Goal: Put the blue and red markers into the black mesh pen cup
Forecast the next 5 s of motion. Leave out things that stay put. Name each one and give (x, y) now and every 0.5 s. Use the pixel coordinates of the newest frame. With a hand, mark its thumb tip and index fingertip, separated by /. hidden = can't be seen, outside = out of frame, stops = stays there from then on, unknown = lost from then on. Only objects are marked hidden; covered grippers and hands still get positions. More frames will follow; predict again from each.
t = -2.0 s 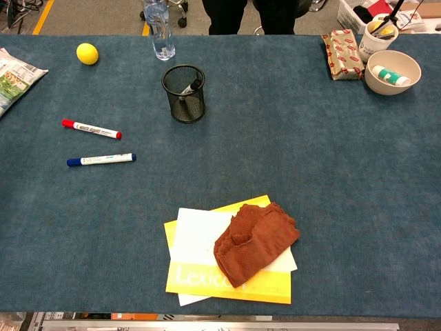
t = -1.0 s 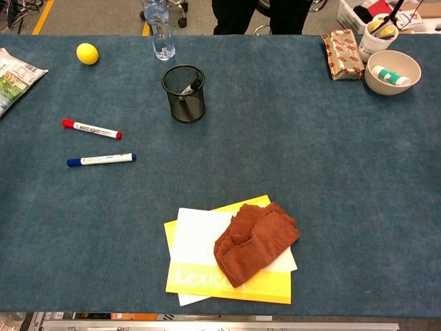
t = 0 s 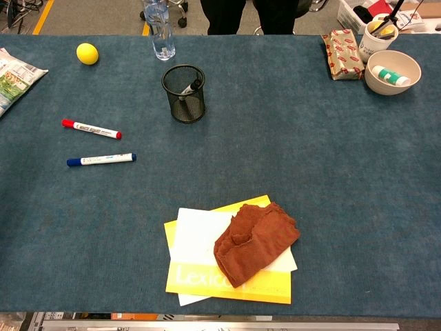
five-fingered robot hand: outside (28, 161)/(34, 123) (56, 170)/(64, 139) (73, 166)/(80, 140) (91, 166)/(96, 143) (101, 165)/(105, 145) (105, 163)/(107, 145) (110, 166)/(112, 149) (113, 165)/(111, 151) (115, 161)/(108, 152) (117, 159)/(106, 153)

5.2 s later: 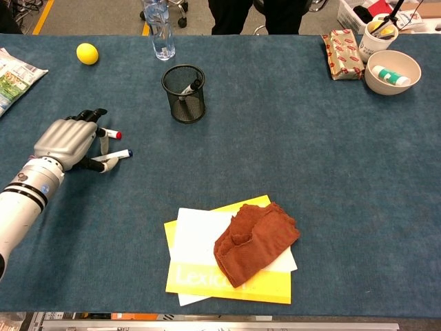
blue-capped marker: (99, 159) (96, 159) (99, 154) (107, 131) (125, 111) (148, 100) (170, 89) (184, 79) (194, 72) (202, 72) (210, 69)
five-fingered robot hand: (117, 159)/(105, 154) (110, 161)/(102, 154) (113, 156)/(107, 148) (122, 136)/(117, 126) (139, 116)/(135, 105) (161, 104)/(157, 92) (181, 91)/(177, 80) (196, 82)/(192, 70) (205, 74)/(202, 62) (212, 74)/(208, 62) (220, 70)/(216, 59)

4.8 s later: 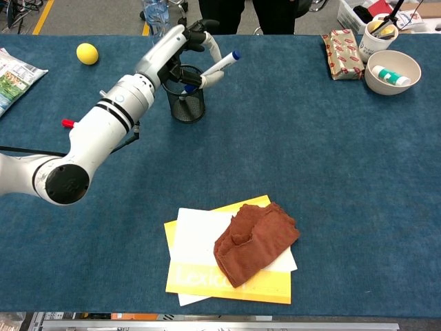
blue-capped marker: (212, 72) (204, 65) (189, 53) (182, 52) (180, 60) (188, 68) (187, 91) stops
five-fingered robot hand: (223, 73)/(218, 61) (215, 65)/(211, 54) (198, 52)/(194, 42) (191, 49)/(185, 40) (189, 56)/(183, 47) (195, 66)/(191, 53) (200, 73)/(185, 17) (178, 89)/(185, 44) (126, 96)/(141, 66) (104, 116)/(122, 95) (103, 129)/(120, 110)

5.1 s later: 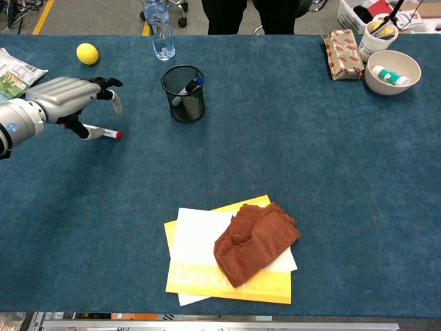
red-capped marker: (92, 129) (92, 129) (92, 129) (92, 129) (92, 129) (92, 129) (90, 132) (89, 134) (90, 133) (94, 127) (127, 100)
five-fingered robot hand: (103, 130)/(120, 112) (101, 135)/(115, 121) (95, 134)/(107, 120) (94, 134)/(105, 121) (93, 135)/(103, 122) (93, 138)/(102, 126) (91, 139)/(99, 129) (90, 139)/(95, 131) (91, 137)/(95, 131) (96, 131)/(100, 123) (127, 104)/(131, 97)

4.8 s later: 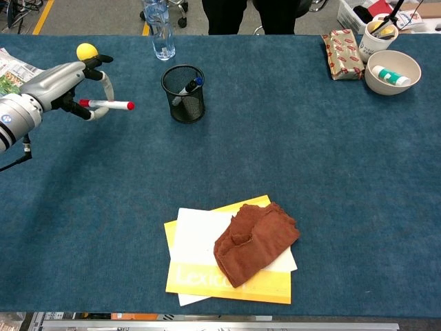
red-capped marker: (106, 104) (157, 94) (181, 85) (182, 50) (180, 26) (179, 37) (187, 48) (190, 69) (183, 79) stops
five-fingered robot hand: (107, 108)/(111, 101) (157, 99)/(162, 90) (181, 90)/(185, 81) (183, 56)/(185, 45) (179, 32)/(178, 20) (181, 41)/(178, 29) (188, 52)/(187, 43) (185, 53)/(188, 36) (185, 57)/(181, 26) (168, 64)/(171, 26) (79, 65)/(93, 22)

